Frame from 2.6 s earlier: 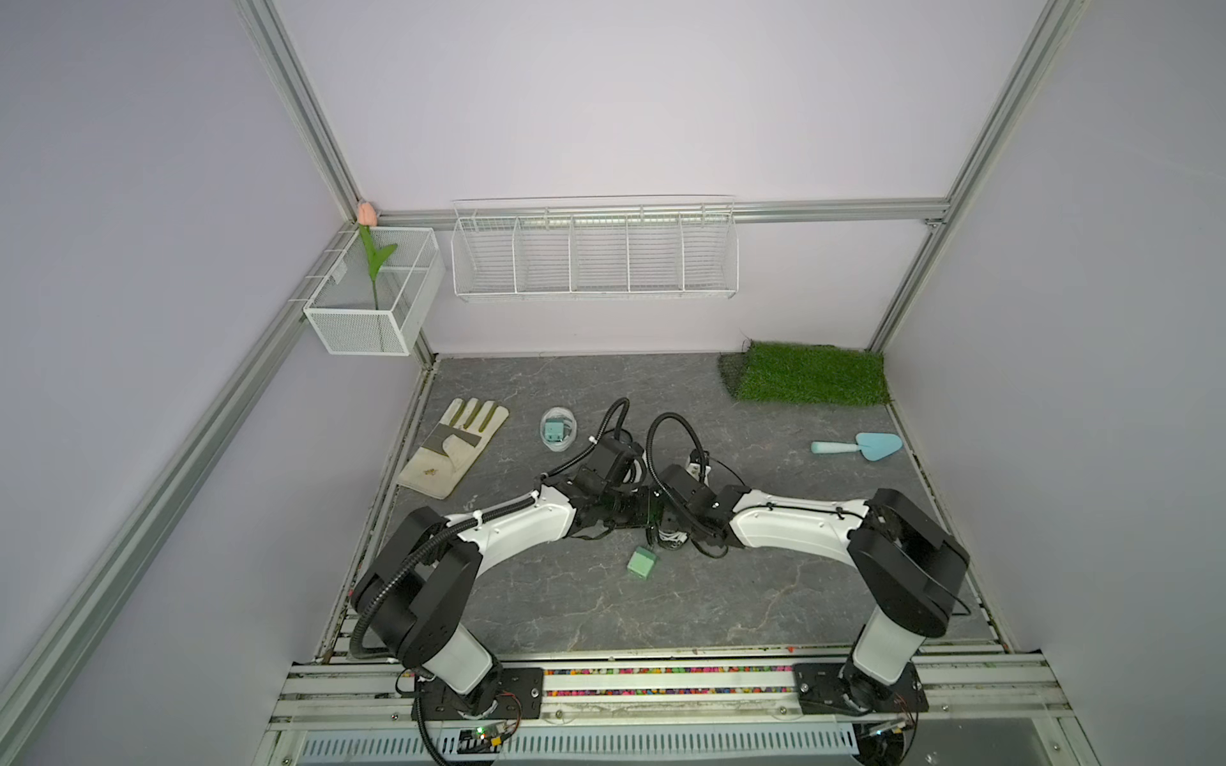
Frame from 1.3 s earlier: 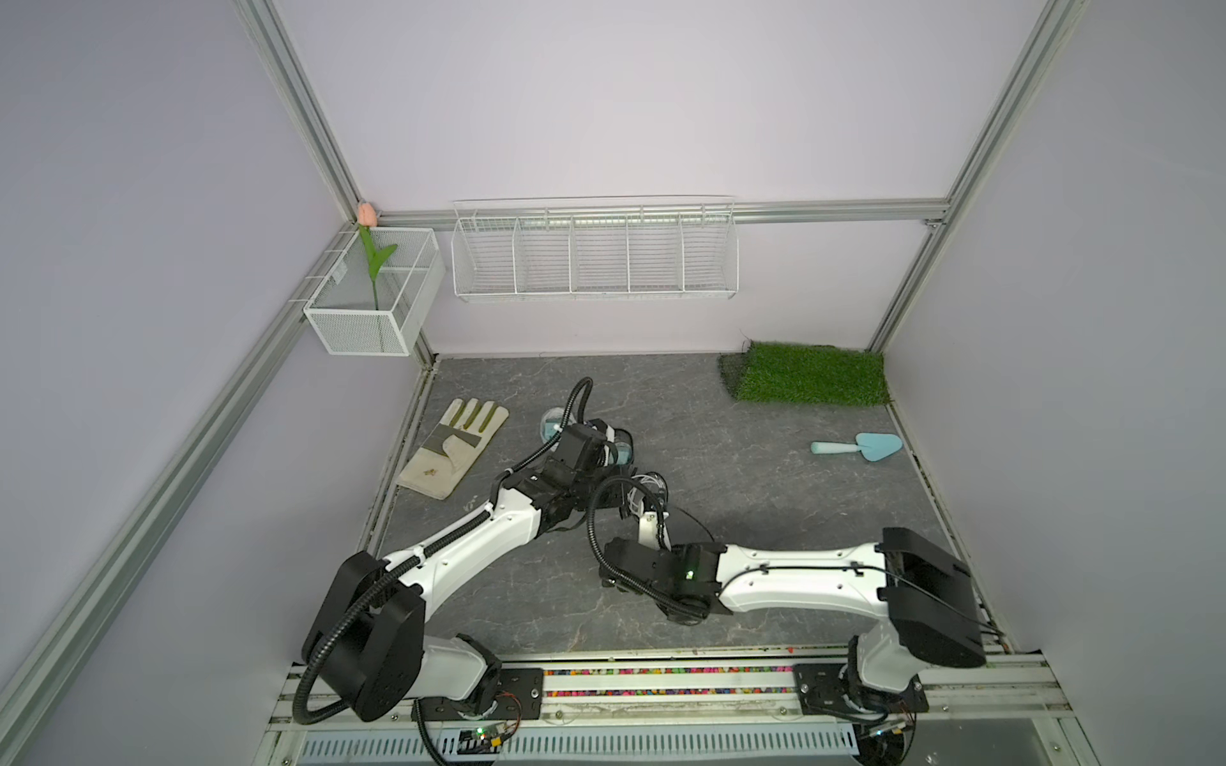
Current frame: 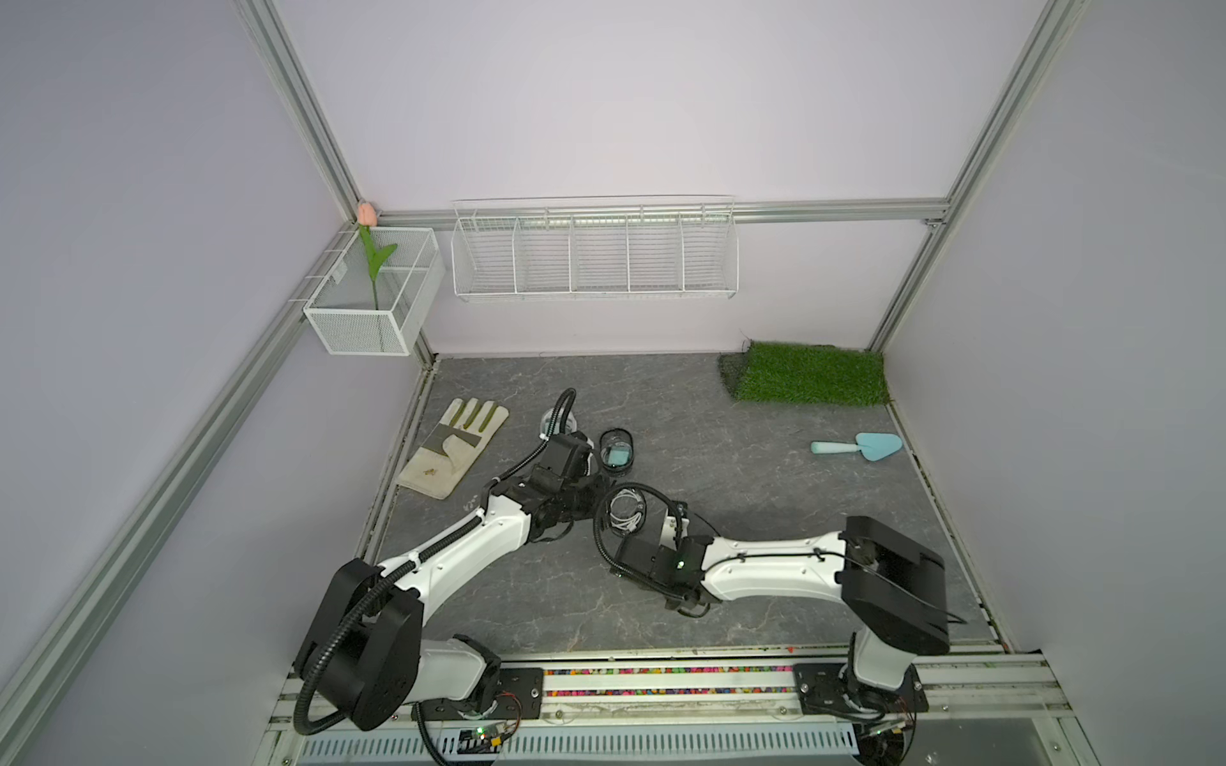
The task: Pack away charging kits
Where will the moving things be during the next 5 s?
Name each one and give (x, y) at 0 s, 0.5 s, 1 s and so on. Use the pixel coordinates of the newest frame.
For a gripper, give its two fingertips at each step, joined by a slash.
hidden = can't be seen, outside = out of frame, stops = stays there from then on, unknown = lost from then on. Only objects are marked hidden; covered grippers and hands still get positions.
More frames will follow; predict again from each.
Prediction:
clear pouch with black zipper rim: (626, 509) (646, 525) (646, 527) (647, 525) (650, 524) stops
coiled white cable: (626, 509) (646, 529) hidden hidden hidden (651, 530) hidden hidden hidden hidden hidden
robot's left gripper: (606, 498)/(608, 498) (634, 515)/(635, 515) (640, 516)/(642, 516) stops
robot's right gripper: (653, 561)/(673, 564) (666, 528)/(686, 530) (645, 529)/(665, 530) (642, 525)/(668, 526) (672, 529)/(688, 529) (659, 554)/(665, 553) (653, 552)/(655, 552) (655, 542)/(658, 542) (664, 546)/(672, 545) (656, 536)/(662, 536) (659, 528)/(666, 528)

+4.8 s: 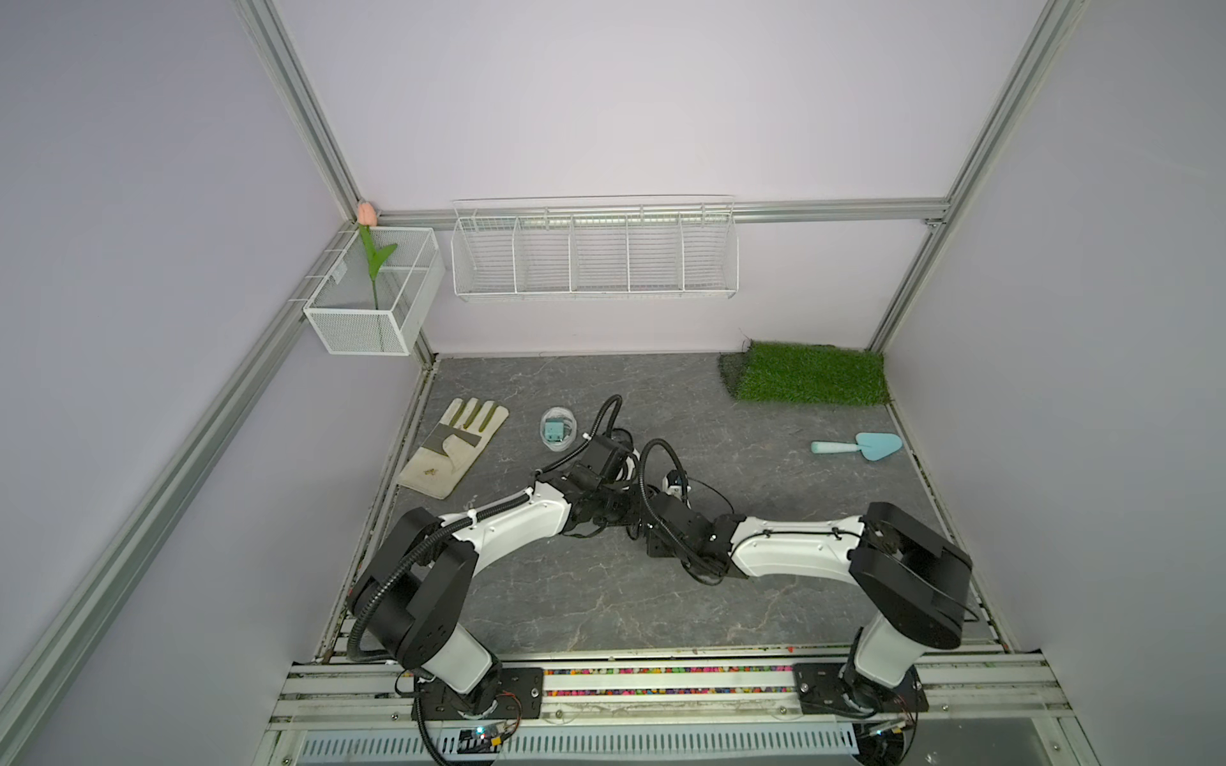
robot's left gripper: (648, 513)/(650, 513) (651, 515)/(653, 515) (646, 511)/(648, 511) (643, 510)/(645, 510) (645, 511)/(646, 510) (644, 509)/(646, 509) (655, 513)/(656, 512) (657, 505)/(667, 502) (643, 503)/(672, 495) (602, 489)/(633, 481) (601, 513)/(626, 507)
robot's right gripper: (655, 528)/(661, 528) (658, 525)/(672, 526) (656, 521)/(673, 523) (656, 517)/(668, 518) (655, 511)/(659, 511) (665, 512)/(666, 512) (672, 523)/(673, 523) (664, 524)/(665, 524) (665, 518)/(673, 519) (678, 504)/(709, 507) (650, 509)/(683, 511)

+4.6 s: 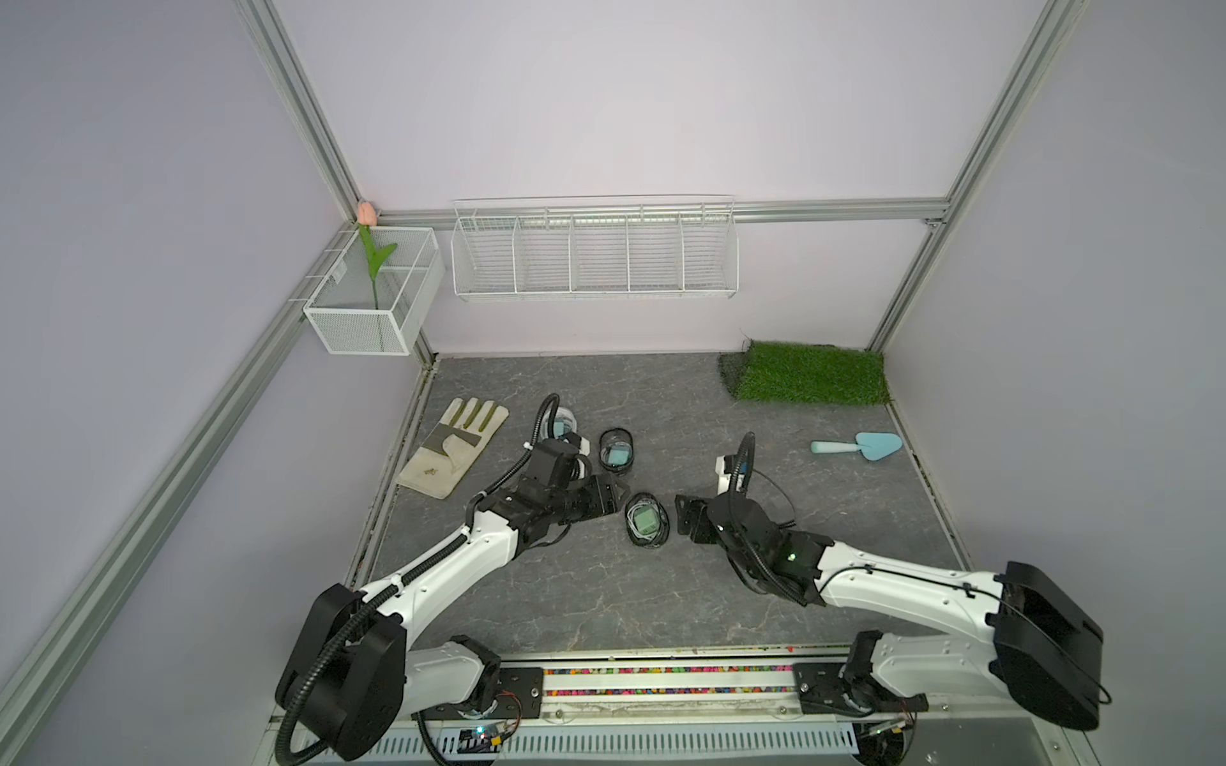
green charger block: (646, 519) (646, 521) (647, 527) (644, 527) (644, 529) (647, 532) (649, 532) (651, 532) (649, 532) (649, 532) (653, 486)
clear pouch with black zipper rim: (646, 519) (647, 521) (647, 521) (644, 523) (646, 527) (647, 530) (649, 529) (651, 527) (649, 527) (651, 529) (655, 483)
coiled white cable: (646, 521) (647, 523) (647, 527) (644, 527) (646, 530) (647, 534) (649, 533) (651, 533) (649, 532) (651, 532) (655, 486)
robot's left gripper: (597, 500)/(627, 491) (603, 517)/(627, 510) (623, 525)/(640, 520) (625, 521)/(645, 515) (626, 520)/(652, 511) (634, 521)/(655, 514) (637, 525)/(653, 521) (637, 523)/(657, 518) (638, 530)/(654, 525) (642, 532)/(653, 528) (645, 489)/(655, 487)
robot's right gripper: (677, 499)/(714, 501) (646, 511)/(678, 514) (637, 507)/(661, 512) (647, 511)/(655, 515) (654, 517)/(657, 518) (657, 521)/(658, 522) (658, 519)/(659, 520) (660, 519)/(661, 519) (659, 519)/(660, 519) (659, 520)/(660, 520) (656, 501)/(685, 500)

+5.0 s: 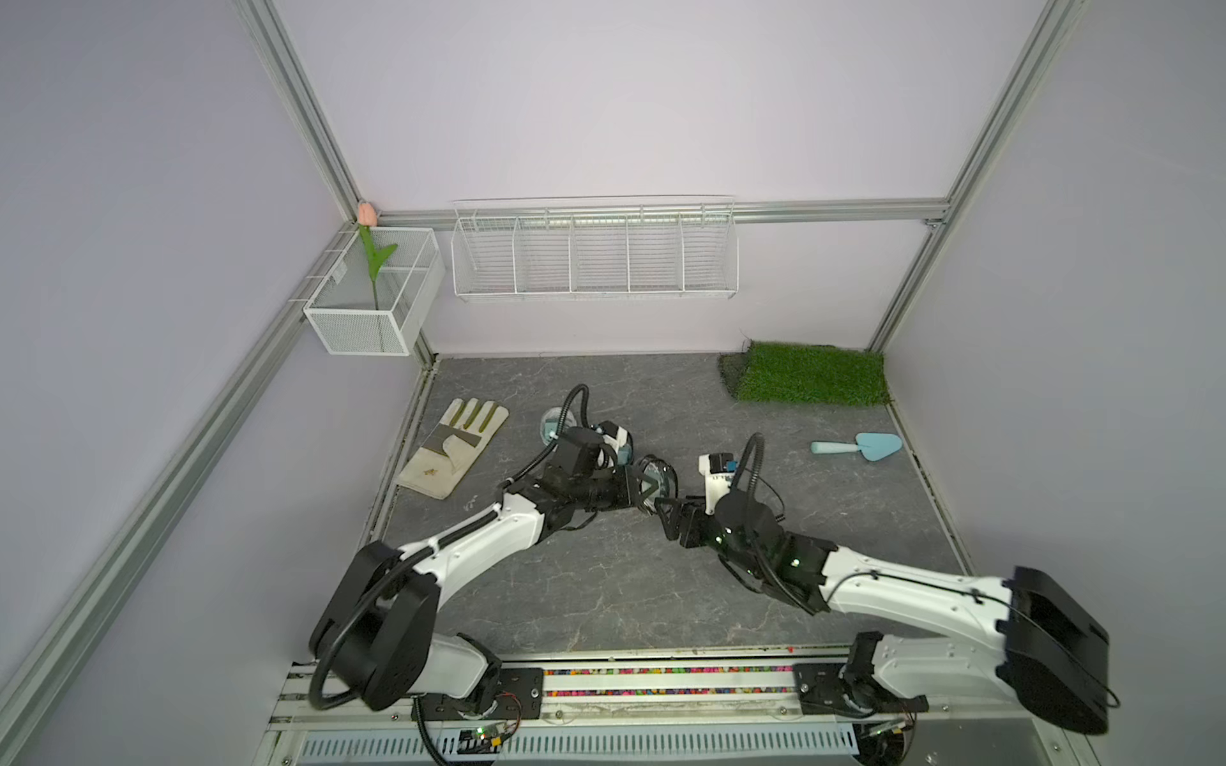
green charger block: (653, 486) (641, 452) (633, 437) (626, 436) (626, 439) (630, 439) (634, 440) (640, 442) (645, 445) (651, 448) (659, 448)
clear pouch with black zipper rim: (655, 483) (643, 451) (636, 436) (630, 434) (630, 437) (634, 438) (638, 438) (643, 440) (649, 443) (655, 446) (663, 448)
coiled white cable: (655, 486) (644, 454) (638, 438) (631, 436) (632, 439) (635, 439) (638, 440) (643, 442) (649, 445) (655, 448) (663, 448)
robot's left gripper: (645, 489)/(655, 487) (618, 450)/(628, 449) (634, 441)/(640, 441) (627, 438)/(633, 439) (617, 441)/(624, 441) (629, 442)/(634, 442) (635, 442)/(639, 442) (634, 441)/(638, 441) (640, 442)/(644, 442) (651, 452)/(656, 453) (665, 460)/(669, 461)
robot's right gripper: (656, 501)/(685, 500) (674, 499)/(710, 485) (660, 504)/(686, 488) (614, 520)/(629, 503) (634, 502)/(648, 489) (659, 484)/(676, 470) (642, 482)/(657, 468) (646, 474)/(657, 465) (652, 470)/(659, 463) (669, 470)/(680, 462) (679, 461)/(692, 453)

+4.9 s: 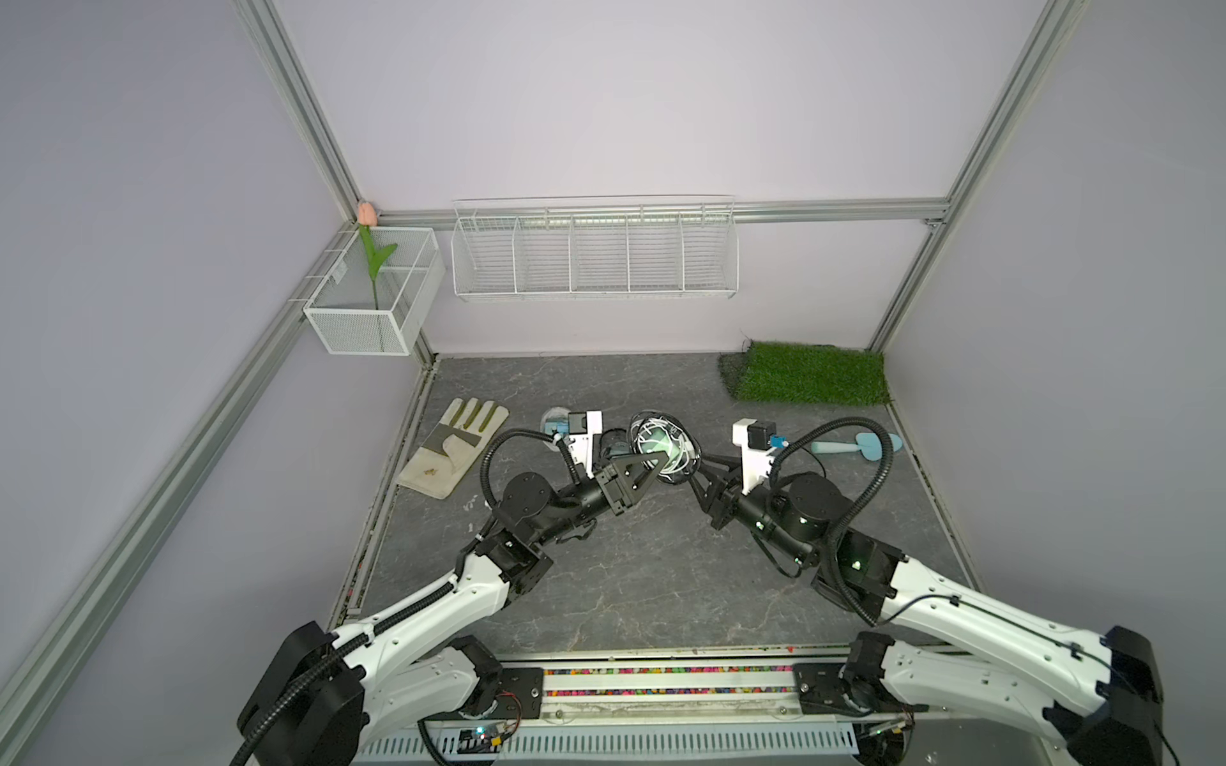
green charger block: (659, 448) (659, 448) (638, 437) (624, 432) (611, 427) (599, 423) (594, 419) (588, 415) (585, 414) (592, 427) (606, 433)
clear pouch with black zipper rim: (663, 448) (663, 448) (640, 437) (626, 432) (612, 427) (601, 423) (598, 419) (592, 415) (589, 412) (596, 426) (609, 432)
coiled white cable: (663, 448) (663, 448) (642, 439) (627, 433) (613, 428) (601, 423) (598, 419) (592, 415) (589, 414) (596, 427) (609, 433)
robot's left gripper: (661, 456)/(665, 458) (661, 456)/(665, 457) (637, 445)/(640, 445) (612, 438)/(616, 436) (605, 438)/(610, 434) (602, 435)/(606, 432) (599, 430)/(603, 427) (592, 427)/(597, 423) (590, 423)/(593, 419) (592, 436)/(596, 432) (608, 444)/(614, 445)
robot's right gripper: (682, 461)/(692, 455) (675, 460)/(686, 452) (694, 473)/(708, 463) (610, 480)/(628, 467) (599, 466)/(619, 455) (596, 462)/(612, 453) (592, 463)/(609, 453) (589, 454)/(602, 447) (590, 446)/(592, 445) (610, 460)/(612, 460) (652, 467)/(653, 467)

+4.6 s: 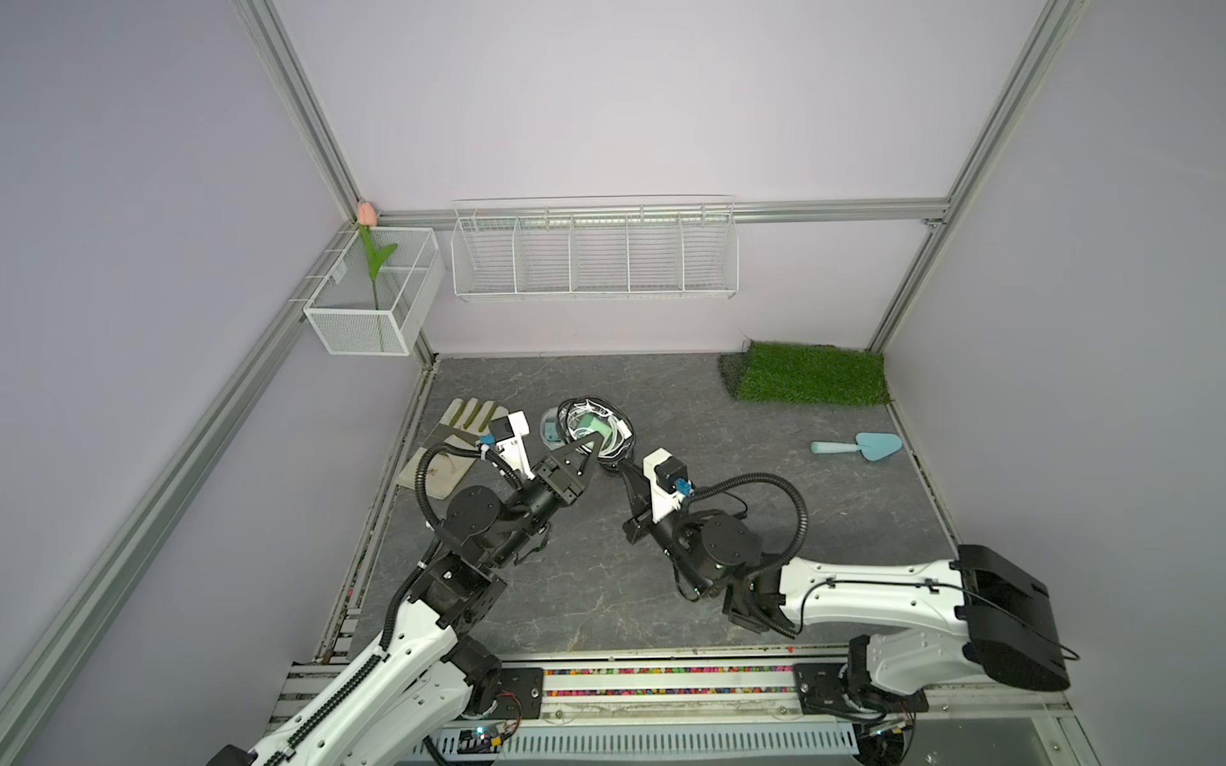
green charger block: (594, 431) (609, 434) (623, 437) (638, 440) stops
clear pouch with black zipper rim: (598, 429) (612, 432) (627, 435) (642, 439) stops
coiled white cable: (598, 431) (612, 434) (627, 437) (642, 440) (640, 446) (638, 451) (637, 450) (636, 447) (634, 445) (642, 446) (644, 448)
robot's left gripper: (592, 438)/(597, 435) (613, 444)/(620, 447) (623, 452)/(630, 456) (635, 448)/(643, 454) (635, 445)/(652, 455) (634, 439)/(641, 444) (622, 441)/(629, 446) (624, 445)/(631, 449) (622, 439)/(629, 442) (630, 435)/(634, 439) (633, 437)/(636, 442)
robot's right gripper: (619, 462)/(621, 461) (657, 468)/(659, 467) (672, 468)/(673, 467) (679, 459)/(681, 458) (626, 484)/(627, 483) (617, 492)/(618, 490) (645, 495)/(647, 494) (663, 488)/(665, 487) (653, 500)/(662, 489) (705, 484)/(727, 466) (659, 474)/(678, 454)

